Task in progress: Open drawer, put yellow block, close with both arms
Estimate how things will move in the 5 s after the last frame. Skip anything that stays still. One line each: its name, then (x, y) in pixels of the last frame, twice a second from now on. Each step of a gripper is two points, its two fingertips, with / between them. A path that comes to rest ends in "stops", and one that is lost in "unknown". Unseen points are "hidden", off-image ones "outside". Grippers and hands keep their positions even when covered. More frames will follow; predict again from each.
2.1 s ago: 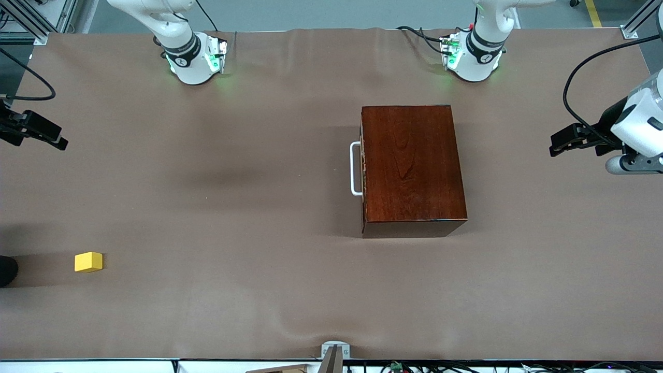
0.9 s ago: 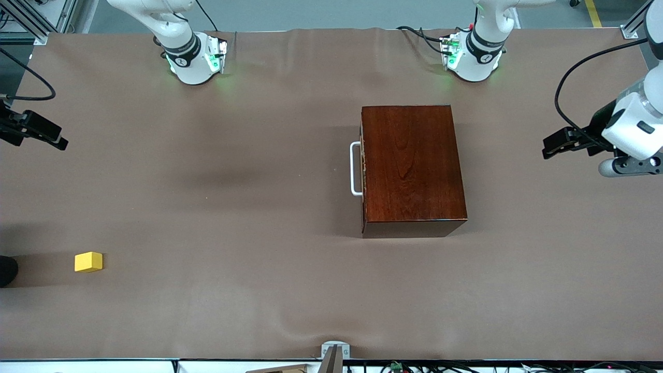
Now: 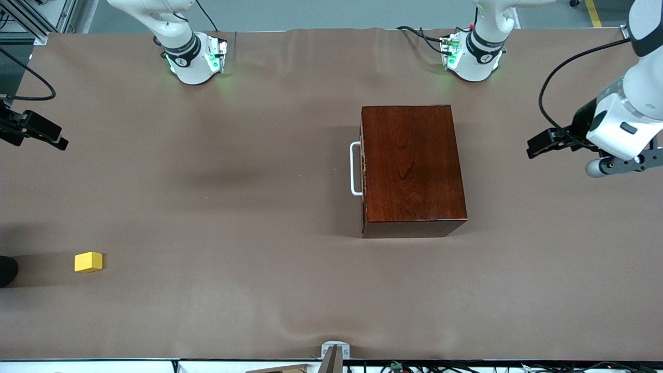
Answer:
robot's left gripper: (530, 155)/(569, 148) (491, 158)/(520, 139) (462, 162)/(489, 140) (427, 171)/(452, 147) (366, 182)/(392, 159) (312, 171)/(341, 157) (314, 172)/(344, 163) (321, 173)/(351, 169) stops

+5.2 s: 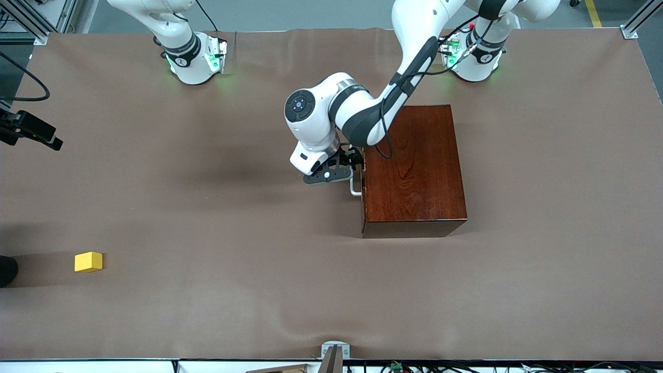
wooden drawer with white handle: (399, 171) (397, 171) (394, 171) (392, 171) (390, 171) (383, 172) (368, 172) (353, 172) stops
robot's left gripper: (325, 172)/(353, 167) (321, 174)/(349, 169) (317, 177)/(345, 171) (316, 178)/(345, 171) (315, 179)/(343, 173) (308, 179)/(337, 174) (295, 178)/(324, 175) (275, 177)/(305, 176) (272, 176)/(302, 176) (269, 177)/(299, 176) (278, 194)/(310, 187)
robot's right gripper: (17, 141)/(59, 146) (15, 141)/(57, 146) (15, 141)/(56, 146) (15, 141)/(56, 146) (15, 141)/(56, 146) (14, 141)/(56, 146) (16, 141)/(57, 146) (16, 142)/(58, 146) (16, 142)/(58, 146) (16, 146)/(59, 148) outside/(7, 180)

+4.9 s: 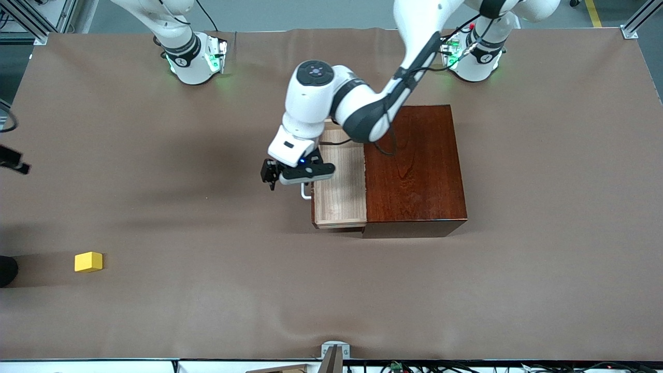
yellow block: (89, 262) (89, 262) (89, 262) (89, 262) (89, 262) (75, 249) (46, 221) (17, 193) (57, 182) (165, 187) (273, 193)
robot's left gripper: (273, 189)/(304, 184) (325, 201)/(356, 187) (368, 189)/(399, 173) (412, 169)/(444, 155) (487, 169)/(521, 157) (504, 162)/(538, 152) (533, 165)/(572, 162) (554, 147)/(596, 146) (557, 134)/(600, 134) (557, 143)/(601, 144) (567, 144)/(611, 144)
robot's right gripper: outside/(24, 171) outside outside/(19, 242) (36, 265)/(70, 259) (62, 268)/(92, 264) (68, 268)/(95, 264) (68, 261)/(86, 258) outside/(8, 214) (20, 181)/(44, 183) (157, 187)/(178, 193) (264, 195)/(284, 199)

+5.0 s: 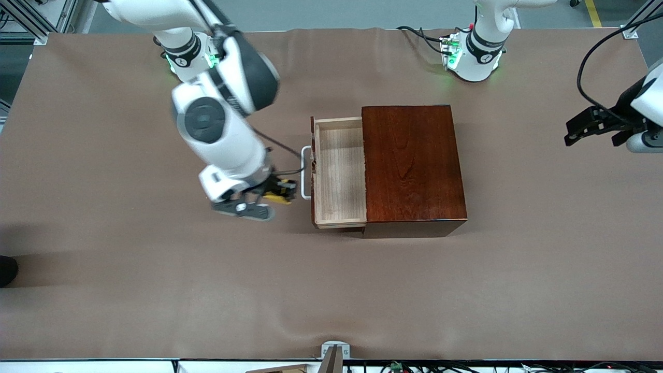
yellow block: (278, 193) (321, 184) (335, 190) (338, 196) stops
robot's left gripper: (568, 143)/(612, 143) (567, 136)/(611, 137) (565, 136)/(608, 137) (564, 136)/(608, 137) (565, 138)/(608, 139) (563, 140)/(606, 141) (562, 140)/(605, 141) (561, 141)/(604, 140) (547, 145)/(588, 140) (544, 146)/(583, 138) (509, 144)/(544, 132)
robot's right gripper: (267, 195)/(287, 198) (312, 184)/(332, 185) (326, 195)/(345, 196) (328, 202)/(346, 202) (328, 201)/(346, 202) (322, 199)/(352, 200) (308, 187)/(341, 190) (226, 168)/(263, 175) (106, 150)/(146, 156) (30, 148)/(73, 150) (30, 148)/(72, 150)

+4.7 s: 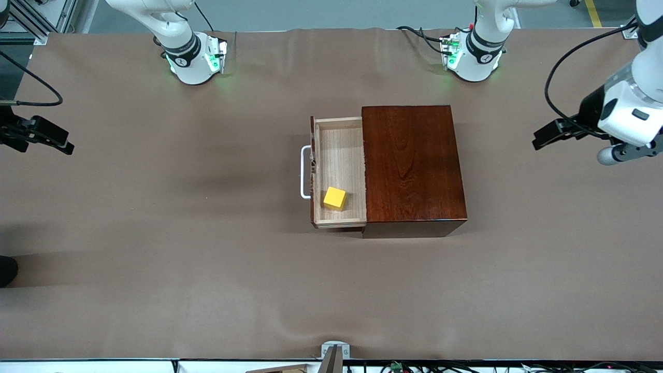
robot's left gripper: (536, 146)/(574, 136) (496, 145)/(531, 131) (449, 138)/(482, 122) (364, 135)/(393, 114) (309, 138)/(331, 115) (296, 147)/(312, 122) (296, 166)/(301, 140) (304, 175)/(302, 149) (304, 178)/(302, 151) (306, 182)/(305, 155) (308, 184)/(306, 157)

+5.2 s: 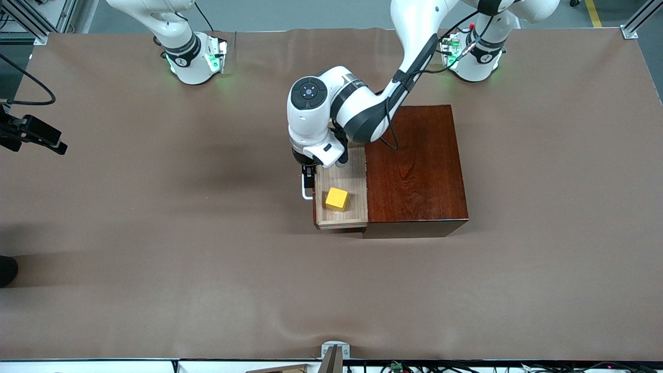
yellow block: (337, 199) (345, 198) (363, 197) hidden hidden hidden hidden hidden hidden hidden hidden
wooden drawer with white handle: (351, 172) (361, 172) (384, 171) (396, 171) stops
robot's left gripper: (308, 184)/(307, 156) (319, 183)/(317, 155) (346, 186)/(342, 158) (358, 187)/(353, 158) (362, 186)/(357, 158) (365, 188)/(359, 159) (414, 208)/(402, 175) (464, 228)/(452, 194) (503, 231)/(498, 195) (516, 198)/(526, 165) (519, 166)/(539, 140)

